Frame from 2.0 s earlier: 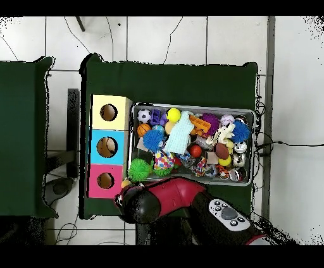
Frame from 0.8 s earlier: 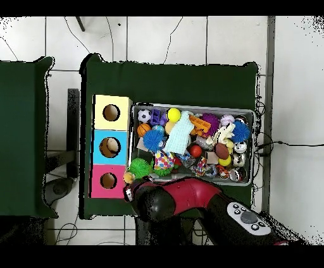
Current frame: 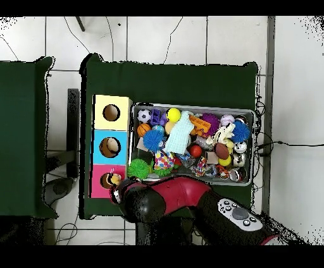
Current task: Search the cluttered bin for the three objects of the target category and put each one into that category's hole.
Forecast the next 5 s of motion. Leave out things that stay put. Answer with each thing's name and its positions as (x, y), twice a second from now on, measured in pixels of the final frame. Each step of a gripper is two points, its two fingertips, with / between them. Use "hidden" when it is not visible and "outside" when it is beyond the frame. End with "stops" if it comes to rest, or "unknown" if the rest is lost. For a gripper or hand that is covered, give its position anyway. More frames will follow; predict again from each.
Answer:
small yellow plush animal with loop: (114, 180) (107, 182) (105, 181) (106, 180) (106, 180) (107, 179) (108, 177) (108, 177) (109, 175) (110, 173) (112, 171)
green spiky ball: (138, 169) (137, 172) (136, 172) (136, 172) (140, 165) (144, 158) stops
gripper: (119, 183)/(119, 183) (110, 187)/(110, 186) (109, 182)/(109, 182) (107, 181)/(114, 177) (107, 181)/(114, 177) (108, 181)/(114, 177) (112, 177)/(113, 177) (113, 178)/(114, 178) (109, 178)/(119, 173) (110, 175)/(120, 170) (108, 171)/(118, 166)

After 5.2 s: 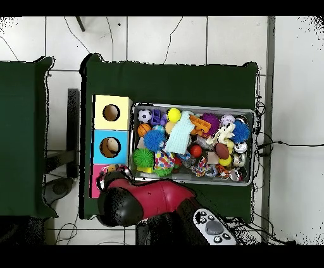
gripper: (106, 170)/(116, 165) (109, 167)/(116, 164) (125, 161)/(125, 161) (132, 163)/(132, 163) (126, 164)/(126, 164) (117, 173)/(117, 173) (118, 176)/(118, 176) (120, 176)/(120, 176) (120, 176)/(120, 176) (116, 173)/(116, 173) (116, 173)/(116, 173)

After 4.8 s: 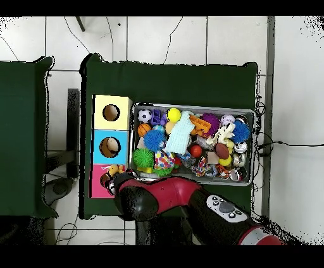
small yellow plush animal with loop: (115, 171) (115, 171) (115, 171) (111, 178) (108, 180) (108, 180) hidden hidden hidden hidden hidden
gripper: (116, 173)/(116, 173) (116, 173)/(116, 173) (116, 174)/(116, 174) (114, 182)/(114, 182) (108, 187)/(108, 187) (104, 191)/(104, 191) (103, 189)/(103, 189) (104, 171)/(104, 171) (122, 162)/(122, 162) (141, 158)/(141, 158) (169, 161)/(169, 161)

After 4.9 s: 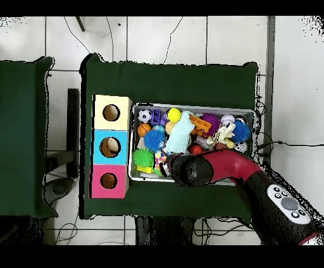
gripper: (167, 161)/(167, 161) (185, 159)/(185, 159) (191, 161)/(191, 161) (208, 168)/(208, 168) (221, 176)/(221, 176) (222, 177)/(222, 177) (222, 177)/(222, 177) (222, 175)/(222, 175) (220, 176)/(224, 173) (221, 178)/(228, 172) (224, 175)/(231, 169)

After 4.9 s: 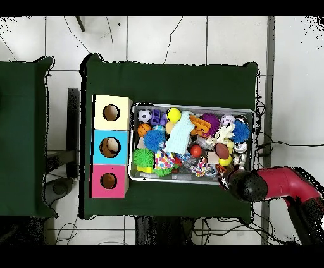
crumpled polka-dot wrapper: (201, 166) (201, 166) (201, 166) (201, 166) (200, 166) (200, 166) (199, 166) (196, 165) stops
gripper: (223, 176)/(230, 170) (228, 172)/(235, 166) (226, 170)/(233, 164) (225, 170)/(232, 165) (225, 170)/(232, 165) (225, 171)/(232, 165) (222, 170)/(229, 165) (217, 171)/(224, 167) (218, 171)/(219, 171) stops

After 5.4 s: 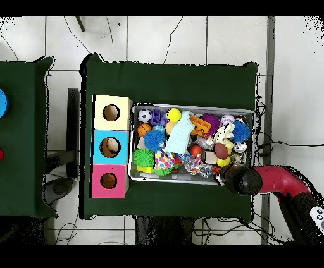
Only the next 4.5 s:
orange striped plush tiger: (219, 172) (218, 172) (213, 172) (193, 172) hidden hidden hidden hidden hidden hidden
crumpled polka-dot wrapper: (194, 165) (194, 165) (190, 165) (176, 162) (178, 163) (184, 159) (184, 159) hidden (188, 160) (187, 161)
crumpled silver-blue wrapper: (206, 171) (205, 171) (200, 171) (181, 174) (179, 174) hidden hidden hidden (204, 170) (203, 170)
gripper: (220, 172)/(220, 172) (220, 172)/(220, 172) (213, 173)/(214, 173) (195, 174)/(195, 173) (193, 169)/(194, 168) (202, 161)/(203, 161) (195, 157)/(196, 156) (164, 159)/(165, 158) (125, 168)/(126, 167) (110, 172)/(111, 172)

